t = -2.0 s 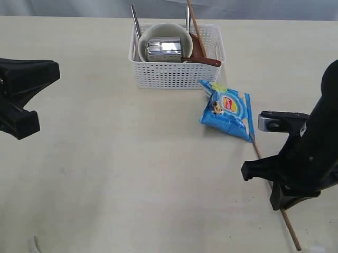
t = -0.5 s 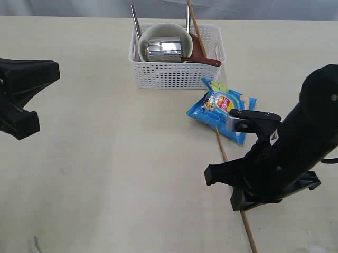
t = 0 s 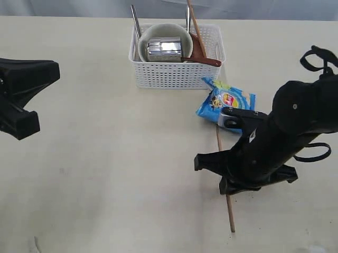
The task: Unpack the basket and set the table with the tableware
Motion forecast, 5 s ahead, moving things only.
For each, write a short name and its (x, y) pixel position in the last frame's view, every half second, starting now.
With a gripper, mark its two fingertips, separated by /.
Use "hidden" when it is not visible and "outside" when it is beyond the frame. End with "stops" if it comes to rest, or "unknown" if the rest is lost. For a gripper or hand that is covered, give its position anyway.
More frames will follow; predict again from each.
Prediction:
blue chip bag: (226, 105) (238, 103) (245, 102) stops
robot's left gripper: (60, 68)/(60, 68) (60, 68)/(60, 68) (60, 68)/(60, 68) (60, 68)/(60, 68) (59, 78)/(59, 78) (58, 93)/(58, 93) (58, 92)/(58, 92) (58, 92)/(58, 92) (53, 88)/(53, 88) stops
robot's right gripper: (224, 191)/(227, 192) (234, 186)/(237, 187) (227, 189)/(231, 189) (219, 183)/(236, 186) (208, 154)/(226, 155) (210, 64)/(229, 62) (242, 20)/(260, 21) (237, 10)/(254, 10) (226, 16)/(251, 15) (215, 54)/(233, 47) (202, 68)/(216, 54)

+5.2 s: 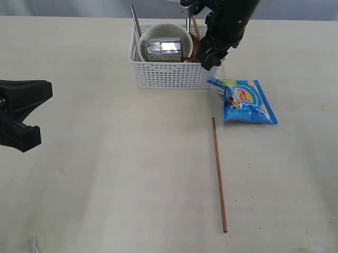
dark red wooden spoon: (186, 60) (193, 53) (200, 47) (210, 41) (227, 38) (212, 28) (188, 126) (192, 170) (197, 176) stops
robot's right gripper: (204, 68)/(215, 57) (208, 67)/(213, 62) (213, 63)/(218, 58) (229, 42)/(235, 36) (248, 3)/outside (262, 31)/(259, 19) (211, 64)/(200, 56) (212, 132)/(201, 131) (205, 135)/(195, 135) (202, 136)/(192, 136) (203, 137)/(188, 137)

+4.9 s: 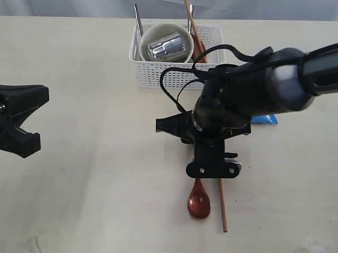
robot's right gripper: (204, 138)/(189, 137) (180, 96)/(166, 88) (240, 54)/(240, 40) (231, 50)/(241, 43) (223, 42)/(234, 36) (223, 39)/(234, 33) (224, 22)/(240, 15) (211, 24)/(227, 19) (204, 12)/(220, 7) (195, 26)/(209, 23) (194, 30)/(207, 25)

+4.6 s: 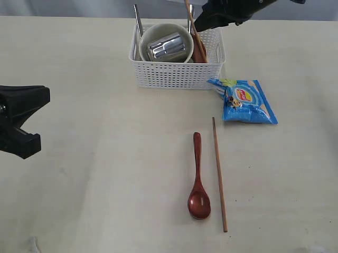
stainless steel cup: (167, 48) (167, 48) (167, 48) (167, 48) (167, 49) (167, 49) (168, 51) (175, 27) (125, 92) (123, 92) (122, 92)
robot's right gripper: (194, 28)/(208, 24) (193, 29)/(206, 23) (177, 30)/(192, 23) (171, 40)/(185, 32) (161, 48)/(174, 40) (160, 50)/(168, 45) (166, 54)/(167, 53) (173, 28)/(174, 27) (122, 104)/(123, 102) (119, 105)/(120, 103) (119, 116)/(123, 95)

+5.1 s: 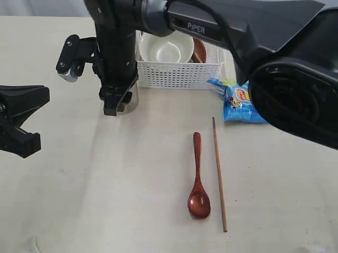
metal fork: hidden (189, 40) (189, 40) (189, 40) (189, 40) (189, 40) (190, 39) (192, 37) (205, 30) (218, 13) (245, 1)
robot's left gripper: (49, 93)/(49, 93) (49, 93)/(49, 93) (49, 93)/(49, 93) (47, 92)/(47, 92) (38, 86)/(38, 86) (38, 86)/(38, 86) (38, 86)/(38, 86) (38, 86)/(38, 86) (38, 86)/(38, 86) (38, 86)/(38, 86) (47, 91)/(47, 91)
robot's right gripper: (116, 113)/(121, 91) (109, 48)/(120, 24) (203, 5)/outside outside (196, 2)/(212, 1) (182, 16)/(196, 14) (184, 19)/(191, 18) (184, 17)/(187, 17) (191, 3)/(192, 3) outside outside

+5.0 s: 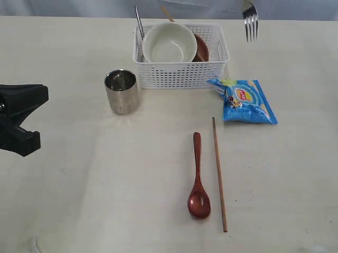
metal fork: (245, 1) (215, 55) (204, 98) (205, 95) (208, 93) (208, 93) (208, 93) (209, 92) (211, 89) (212, 90) (182, 96)
robot's left gripper: (47, 91)/(47, 91) (86, 71)/(96, 77) (160, 67)/(174, 76) (189, 78)/(204, 93) (203, 76)/(218, 99) (223, 60)/(238, 76) (232, 76)/(241, 86) (231, 84)/(239, 91) (230, 94)/(231, 95) (230, 95)/(230, 95) (199, 79)/(199, 79)
robot's right gripper: outside outside (187, 38)/(187, 37) (189, 37)/(190, 36) (194, 35)/(194, 34) (194, 35)/(194, 34) (193, 35)/(194, 34) (196, 34)/(197, 34) (199, 33)/(200, 33) (196, 36)/(211, 29) outside

